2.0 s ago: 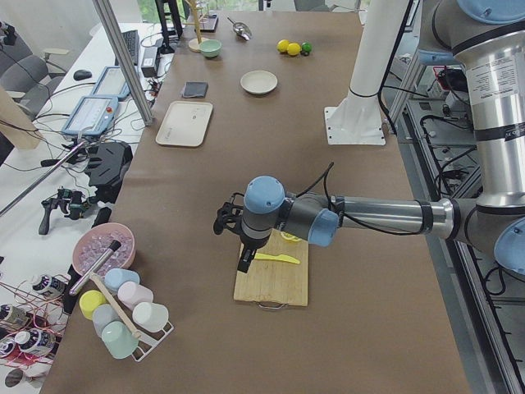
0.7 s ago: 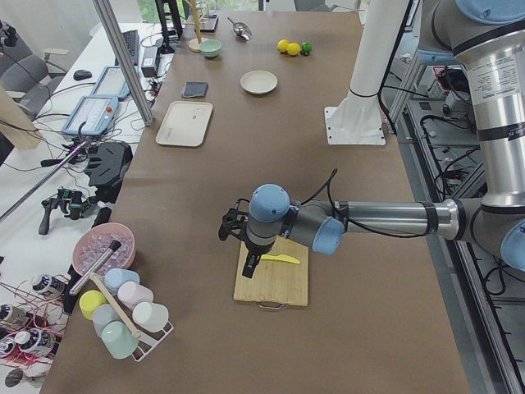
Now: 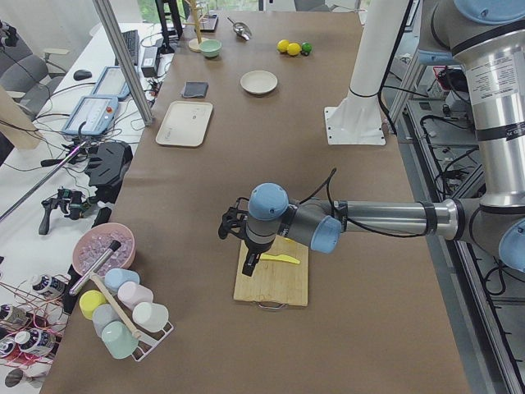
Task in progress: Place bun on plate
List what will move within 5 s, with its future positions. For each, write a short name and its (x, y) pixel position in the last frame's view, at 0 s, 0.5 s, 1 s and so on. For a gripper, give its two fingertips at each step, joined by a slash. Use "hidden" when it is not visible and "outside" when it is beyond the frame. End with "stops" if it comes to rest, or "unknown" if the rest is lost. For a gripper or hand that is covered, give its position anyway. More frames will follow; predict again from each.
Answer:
round cream plate: (258, 82) (258, 82) (258, 82) (258, 82) (258, 82) (258, 82) (258, 83) (258, 85) (255, 92) (259, 101) (263, 111)
robot's left gripper: (249, 270)/(259, 245) (249, 266)/(259, 240) (250, 261)/(261, 236) (247, 259)/(258, 234) (244, 259)/(256, 234) (244, 259)/(256, 234) (244, 258)/(256, 234) (242, 260)/(254, 236) (239, 244)/(246, 221) (246, 229)/(250, 208) (256, 229)/(261, 209)
robot's right gripper: (272, 3)/outside (272, 3)/outside (271, 10)/(268, 6) (268, 31)/(266, 27) (264, 54)/(263, 49) (259, 71)/(259, 66) (259, 76)/(259, 73) (258, 75)/(258, 75) (256, 80)/(256, 80) (263, 94)/(263, 94) (268, 102)/(268, 102)

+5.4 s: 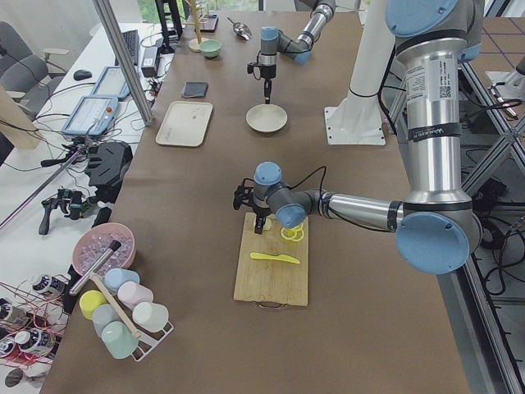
small pale bun: (262, 223) (262, 215) (261, 199) (256, 167) (264, 135) (269, 116) stops
robot's left gripper: (258, 233)/(263, 215) (260, 227)/(261, 221) (259, 206)/(260, 203) (255, 161)/(255, 160) (265, 128)/(265, 126) (269, 117)/(269, 115) (270, 119)/(270, 118) (271, 120)/(271, 118) (271, 122)/(272, 115) (270, 123)/(270, 113) (268, 121)/(268, 111)
robot's right gripper: (268, 104)/(268, 104) (267, 103)/(269, 99) (258, 92)/(261, 87) (248, 68)/(250, 64) (251, 45)/(251, 40) (259, 34)/(257, 28) (264, 30)/(262, 24) stops

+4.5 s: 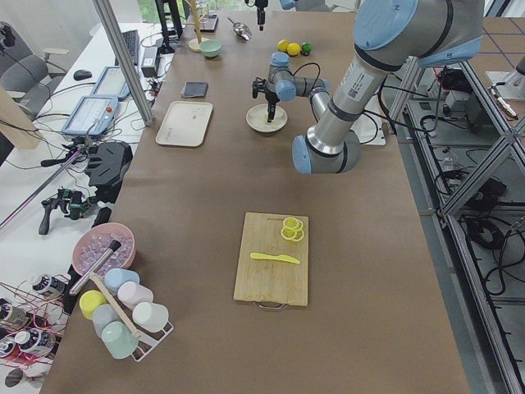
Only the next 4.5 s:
robot's left gripper: (270, 123)/(270, 113) (268, 120)/(268, 110) (260, 118)/(261, 108) (240, 148)/(245, 137) (223, 197)/(236, 180) (236, 248)/(246, 225) (246, 257)/(254, 231) stops
robot's right gripper: (262, 30)/(260, 25) (262, 30)/(260, 25) (262, 26)/(260, 20) (261, 13)/(259, 7) (262, 11)/(259, 4) (262, 10)/(260, 3) (265, 10)/(262, 3) stops

